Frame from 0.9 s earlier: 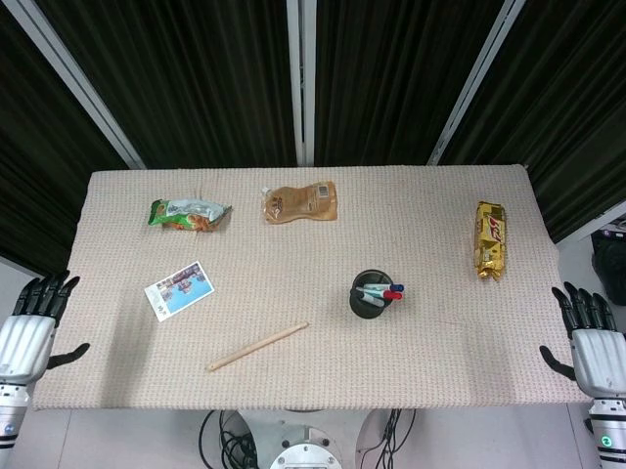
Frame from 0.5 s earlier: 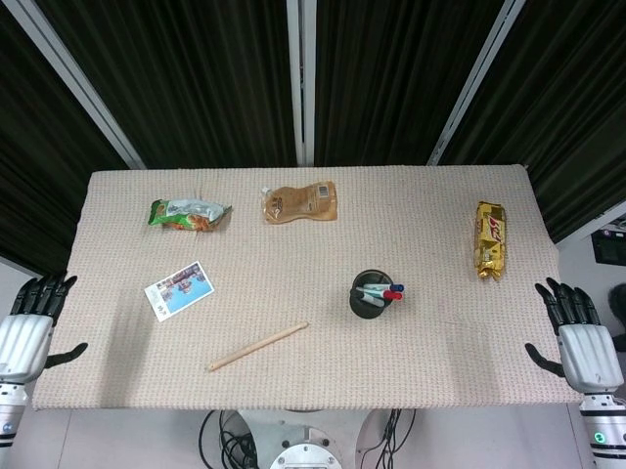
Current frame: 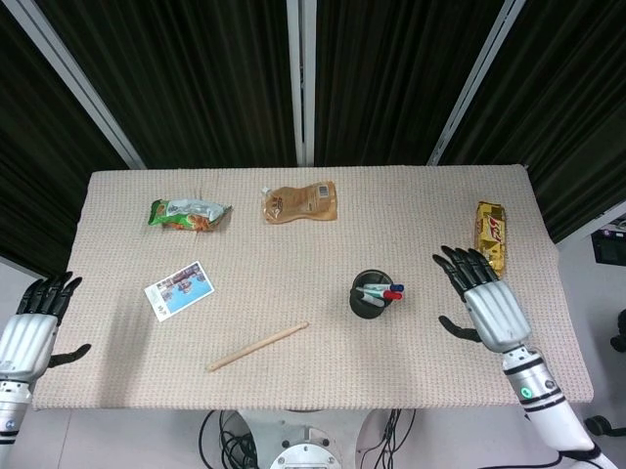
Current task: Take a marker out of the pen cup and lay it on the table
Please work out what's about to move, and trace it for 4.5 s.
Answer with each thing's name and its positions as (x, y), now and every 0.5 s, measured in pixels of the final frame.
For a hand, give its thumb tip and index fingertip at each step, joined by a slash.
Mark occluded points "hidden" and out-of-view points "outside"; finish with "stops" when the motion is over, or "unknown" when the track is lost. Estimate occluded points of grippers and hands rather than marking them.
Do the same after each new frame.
white marker with black cap: (368, 298) (368, 298) (368, 298) (368, 298) (368, 297) (366, 296) (363, 295) (383, 294) hidden (430, 317)
left robot hand: (90, 346)/(81, 278) (87, 344)/(77, 277) (83, 344)/(72, 277) (81, 344)/(68, 277) (81, 344)/(68, 277) (80, 344)/(67, 277) (80, 344)/(66, 276) (83, 344)/(72, 277) (88, 345)/(78, 278) (89, 345)/(80, 278)
right robot hand: (440, 319)/(434, 256) (384, 309)/(373, 250) (359, 303)/(348, 268) (354, 297)/(351, 281) (353, 296)/(353, 286) (352, 295)/(352, 286) (351, 294)/(348, 285) (370, 288)/(366, 278) (456, 278)/(454, 268) (450, 312)/(447, 266)
human hand: outside outside outside (7, 307)/(20, 302) (31, 257)/(58, 255) (22, 287)/(39, 281) (6, 305)/(22, 296) (45, 274)/(46, 264) (39, 272)/(47, 271) (34, 280)/(48, 274)

